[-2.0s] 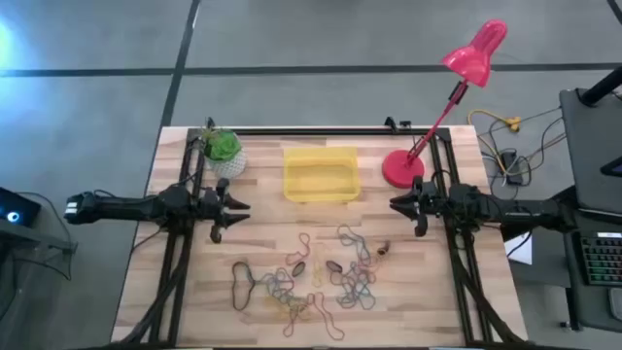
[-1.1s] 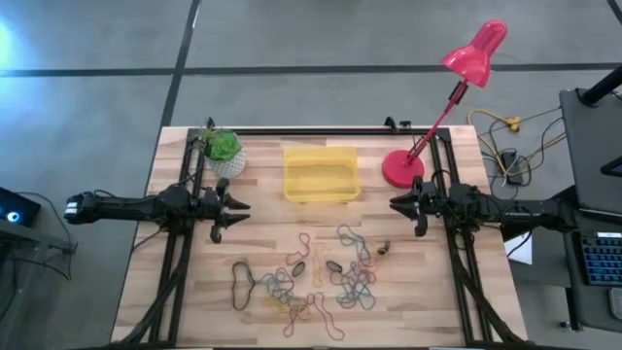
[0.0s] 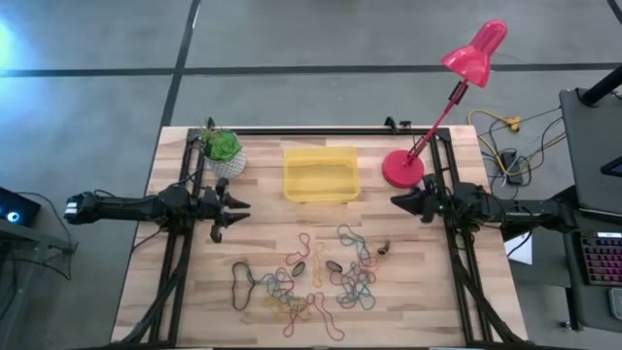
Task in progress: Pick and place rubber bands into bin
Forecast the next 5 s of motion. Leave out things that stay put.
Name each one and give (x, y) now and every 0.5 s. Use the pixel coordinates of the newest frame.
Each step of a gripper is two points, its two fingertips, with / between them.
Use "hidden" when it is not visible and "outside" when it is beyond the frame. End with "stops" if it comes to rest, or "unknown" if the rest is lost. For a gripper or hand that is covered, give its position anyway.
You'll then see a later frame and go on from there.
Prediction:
small coiled black rubber band: (384, 248) (384, 248) (384, 248) (384, 248) (384, 248) (384, 248) (384, 248) (384, 248) hidden (362, 197) hidden
robot's left gripper: (254, 210)/(253, 217) (236, 192)/(233, 197) (240, 181)/(238, 185) (272, 202)/(270, 207) (271, 249)/(270, 253) (265, 243)/(264, 248) (264, 238)/(263, 243) (266, 239)/(266, 244) (266, 239)/(266, 244) (270, 227)/(271, 232) (271, 221)/(272, 227)
robot's right gripper: (390, 200)/(389, 199) (391, 188)/(390, 189) (404, 192)/(402, 190) (378, 218)/(376, 211) (400, 233)/(399, 222) (390, 244)/(389, 236) (389, 248)/(386, 241) (392, 252)/(390, 247) (393, 241)/(393, 241) (362, 197)/(362, 197) (333, 170)/(333, 170)

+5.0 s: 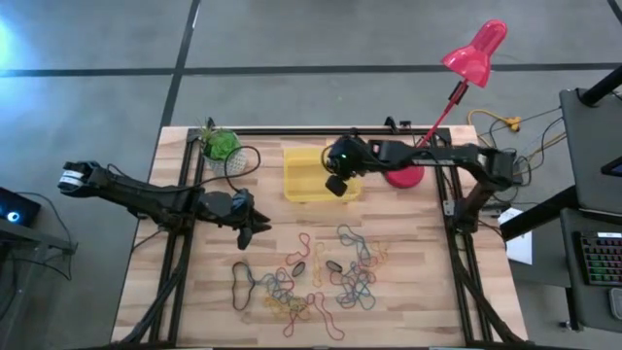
large black rubber band: (242, 285) (242, 285) (242, 285) (242, 285) (242, 285) (246, 277) (254, 264) (272, 236) (298, 197) (315, 179) (312, 173)
thin blue rubber band: (271, 284) (271, 284) (271, 284) (271, 284) (271, 284) (271, 283) (271, 281) (270, 274) (269, 264) stops
robot's left gripper: (271, 221)/(272, 227) (271, 221)/(272, 227) (256, 243)/(255, 249) (239, 258)/(239, 264) (241, 260)/(241, 267) (242, 262)/(242, 263) (253, 258)/(253, 258) (278, 215)/(278, 215) (302, 175)/(302, 175) (318, 158)/(318, 158) (311, 158)/(312, 159)
robot's right gripper: (333, 170)/(333, 170) (327, 175)/(330, 170) (338, 190)/(340, 180) (362, 205)/(364, 197) (384, 200)/(386, 193) (386, 198)/(388, 193) (385, 198)/(386, 194) (383, 199)/(384, 195) (375, 200)/(376, 197) (368, 203)/(369, 200) (366, 204)/(367, 201)

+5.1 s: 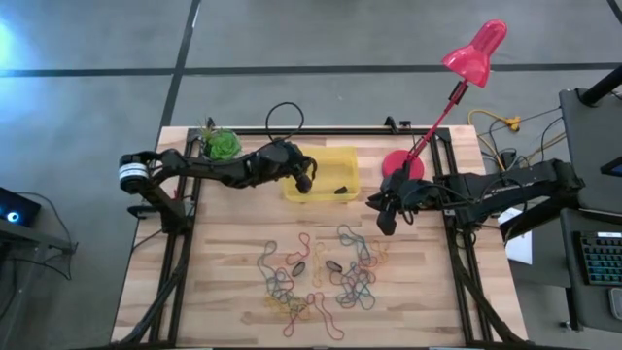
large black rubber band: (311, 172) (315, 179) (324, 177) stops
thin green rubber band: (351, 238) (351, 238) (351, 238) hidden (351, 238) (351, 238) (351, 238) (351, 238) (351, 238) (350, 235) (345, 217)
robot's left gripper: (311, 157)/(313, 160) (306, 162)/(309, 167) (299, 186)/(300, 193) (272, 196)/(272, 203) stops
robot's right gripper: (366, 204)/(367, 201) (365, 205)/(366, 202) (354, 236)/(354, 233) (340, 245)/(341, 242) (338, 234)/(339, 231) (338, 238)/(339, 235) (339, 235)/(340, 232) (337, 234)/(338, 232) (338, 235)/(338, 234) (341, 232)/(341, 232) (337, 217)/(337, 217)

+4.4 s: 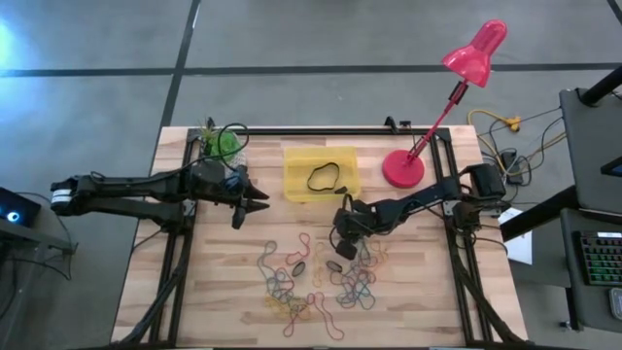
thin green rubber band: (351, 238) (346, 221) (342, 203) (339, 181) (337, 176) (334, 180) stops
robot's left gripper: (270, 198)/(270, 205) (271, 197)/(271, 203) (272, 195)/(272, 201) (276, 194)/(277, 200) (284, 197)/(285, 203) (279, 222)/(279, 228) (285, 243)/(283, 250) (302, 257)/(300, 264) stops
robot's right gripper: (341, 233)/(341, 233) (338, 222)/(338, 222) (334, 191)/(334, 191) (332, 162)/(332, 162) (330, 167)/(331, 166) (334, 194)/(335, 187) (340, 225)/(339, 218) (351, 230)/(351, 225) (369, 217)/(368, 212) (388, 200)/(388, 196) (390, 198)/(390, 194)

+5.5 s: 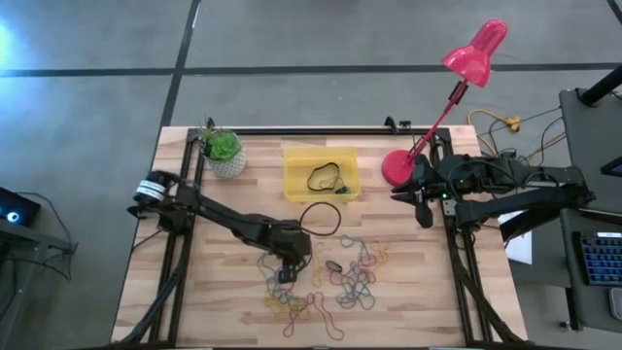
small oval black rubber band: (299, 267) (309, 228) (309, 193) (312, 172) (319, 172) stops
robot's left gripper: (304, 259)/(304, 259) (312, 215)/(312, 215) (307, 168)/(307, 168) (310, 169)/(310, 170) (306, 169)/(307, 174) (287, 181)/(288, 187) (278, 183)/(279, 188) stops
robot's right gripper: (390, 198)/(390, 194) (388, 198)/(388, 194) (383, 197)/(383, 193) (373, 198)/(374, 195) (360, 208)/(361, 204) (338, 246)/(338, 243) (329, 260)/(328, 255) (332, 265)/(331, 257) (333, 266)/(332, 260) (330, 258)/(330, 258) (332, 261)/(332, 259)

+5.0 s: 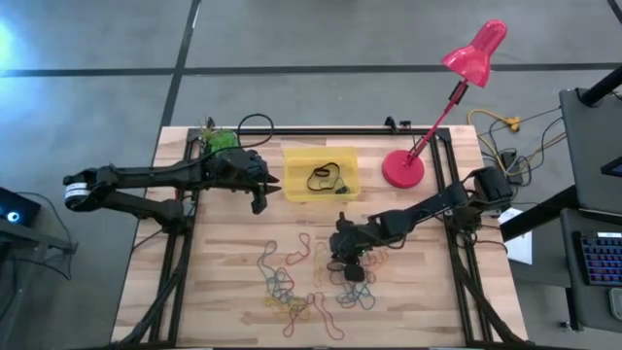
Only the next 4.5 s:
small oval black rubber band: (335, 266) (335, 267) (335, 267) (335, 266) (335, 266) (332, 265) (330, 257) (327, 206) (327, 174) (327, 178)
robot's right gripper: (332, 261)/(332, 259) (332, 265)/(331, 258) (330, 266)/(330, 261) (330, 265)/(330, 262) (330, 267)/(330, 263) (327, 265)/(327, 265) (324, 253)/(324, 253) (323, 199)/(323, 199) (329, 178)/(329, 178) (327, 181)/(329, 175)

